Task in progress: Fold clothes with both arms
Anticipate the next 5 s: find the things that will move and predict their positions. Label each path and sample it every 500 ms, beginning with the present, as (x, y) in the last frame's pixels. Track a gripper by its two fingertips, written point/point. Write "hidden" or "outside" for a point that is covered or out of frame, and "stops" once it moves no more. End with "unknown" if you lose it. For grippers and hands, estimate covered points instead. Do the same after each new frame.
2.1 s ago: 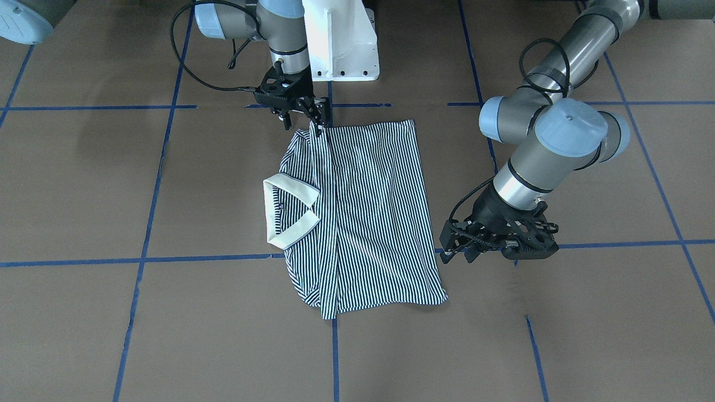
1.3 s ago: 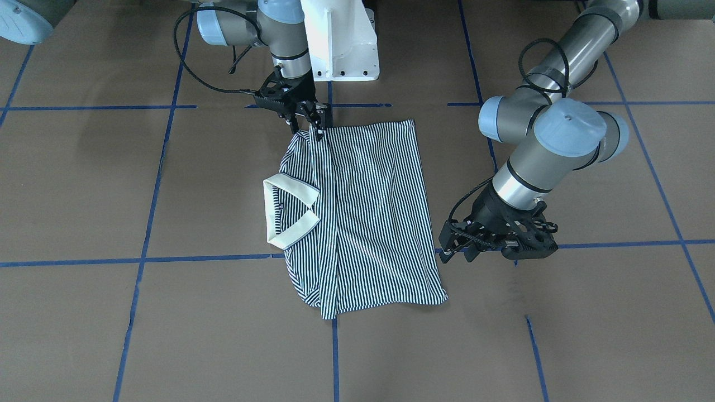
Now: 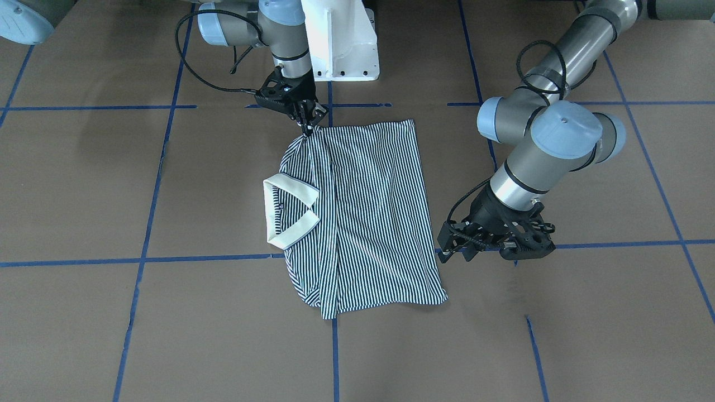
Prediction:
striped polo shirt: (355, 219) (355, 219) (355, 219) (355, 219) (355, 219) (354, 217) (351, 209) (343, 190) (336, 177) (338, 197) (340, 208)
robot's left gripper: (464, 258)/(441, 259) (449, 236)/(427, 237) (430, 161)/(412, 163) (422, 129)/(407, 133) (416, 125)/(403, 129) (406, 126)/(406, 127) (387, 96)/(387, 96) (380, 75)/(379, 75) (393, 126)/(393, 126) (406, 197)/(405, 198) (436, 254)/(420, 258)
robot's right gripper: (310, 135)/(309, 135) (312, 131)/(311, 131) (312, 128)/(311, 128) (312, 129)/(311, 128) (311, 129)/(310, 129) (309, 130)/(308, 129) (295, 103)/(293, 102) (288, 95)/(287, 94) (296, 153)/(295, 152) (311, 222)/(309, 222) (310, 264)/(286, 252)

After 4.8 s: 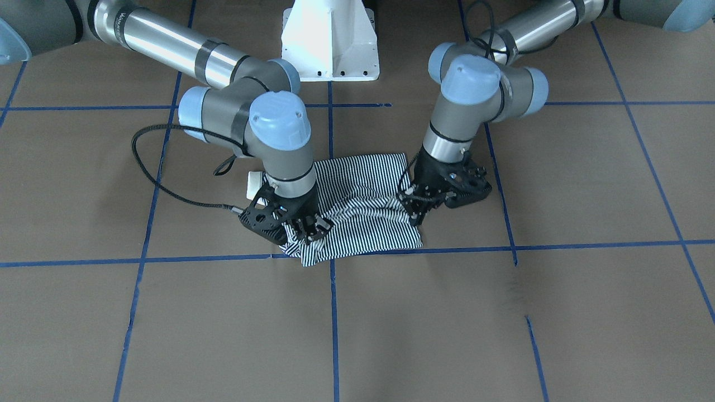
robot's left gripper: (423, 243)/(420, 245) (450, 245)/(427, 251) (514, 224)/(488, 223) (645, 212)/(614, 201) outside/(693, 191) outside outside outside outside outside outside
robot's right gripper: (309, 254)/(298, 249) (290, 266)/(254, 248) (170, 266)/(128, 257) (21, 253)/outside outside outside outside outside outside outside outside

